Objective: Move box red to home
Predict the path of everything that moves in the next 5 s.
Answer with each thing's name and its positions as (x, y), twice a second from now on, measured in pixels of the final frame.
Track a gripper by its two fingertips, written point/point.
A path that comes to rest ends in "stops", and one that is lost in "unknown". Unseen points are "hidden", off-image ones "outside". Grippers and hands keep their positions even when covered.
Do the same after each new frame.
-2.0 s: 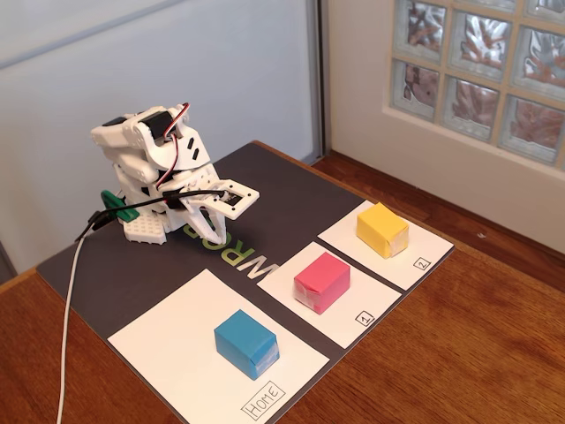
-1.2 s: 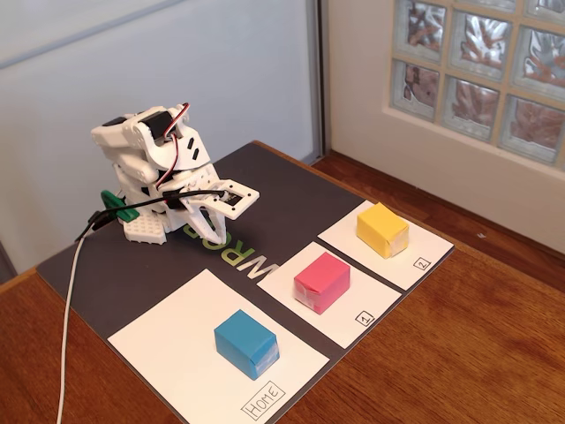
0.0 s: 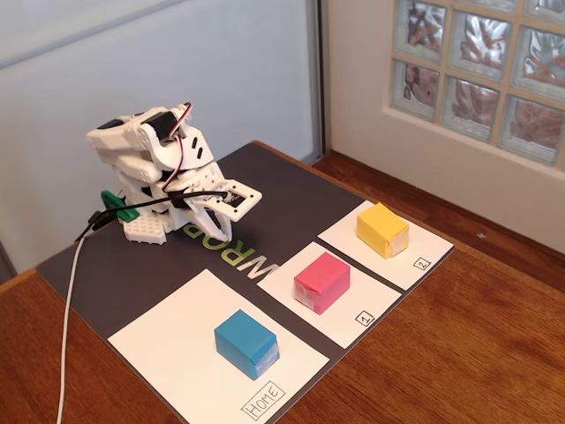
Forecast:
gripper: (218, 244)/(218, 244) (248, 225)/(248, 225) (307, 195)/(307, 195) (337, 200)/(337, 200) (341, 204)/(340, 204) (335, 216)/(335, 217) (338, 218)/(338, 218) (324, 223)/(324, 223) (315, 226)/(318, 230) (305, 251)/(327, 264) (301, 239)/(333, 261)

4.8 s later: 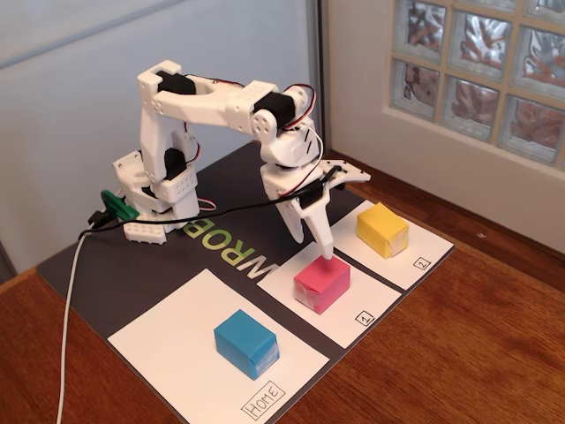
red box: (322, 283) (322, 283) (322, 283) (323, 283) (324, 284) (325, 284) (326, 266) (326, 248) (314, 217) (280, 195) (237, 207)
gripper: (304, 242)/(328, 259) (301, 245)/(337, 270) (302, 265)/(338, 292) (306, 279)/(341, 308) (311, 287)/(340, 310) (313, 286)/(333, 302) (315, 280)/(336, 296) (317, 260)/(339, 274) (306, 220)/(326, 231) (275, 202)/(277, 218) (230, 205)/(208, 222)

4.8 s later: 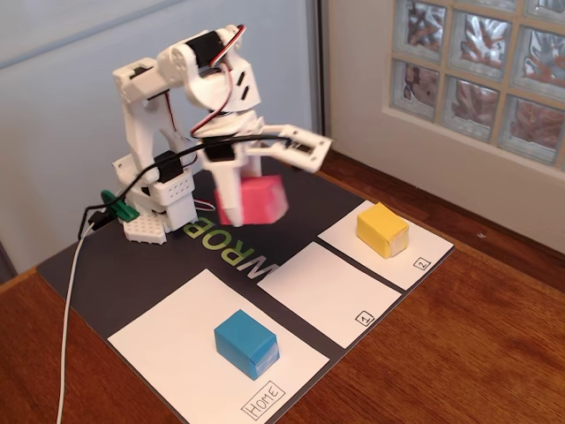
red box: (251, 200) (217, 219) (184, 238) (179, 279) (187, 286) (167, 290) (175, 305) (185, 321) (185, 327) (180, 328) (178, 328)
gripper: (252, 204)/(237, 222) (202, 217)/(178, 233) (195, 241)/(167, 254) (188, 283)/(162, 300) (197, 287)/(174, 305) (181, 290)/(151, 298) (196, 304)/(167, 309) (206, 319)/(175, 325) (207, 327)/(177, 334) (197, 327)/(167, 333) (195, 325)/(165, 332)

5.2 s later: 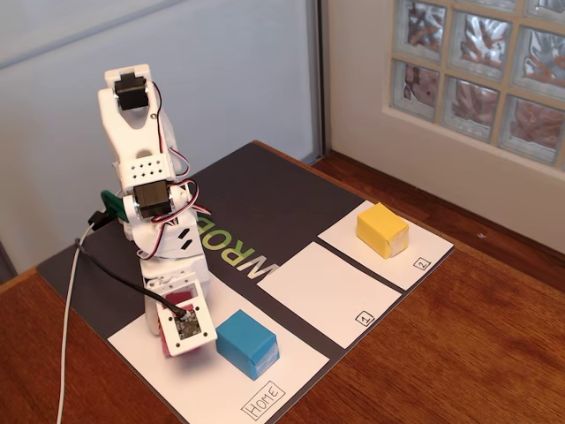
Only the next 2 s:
gripper: (194, 325)/(164, 333) (194, 329)/(164, 337) (195, 330)/(140, 344) (203, 314)/(152, 328) (205, 274)/(167, 286)

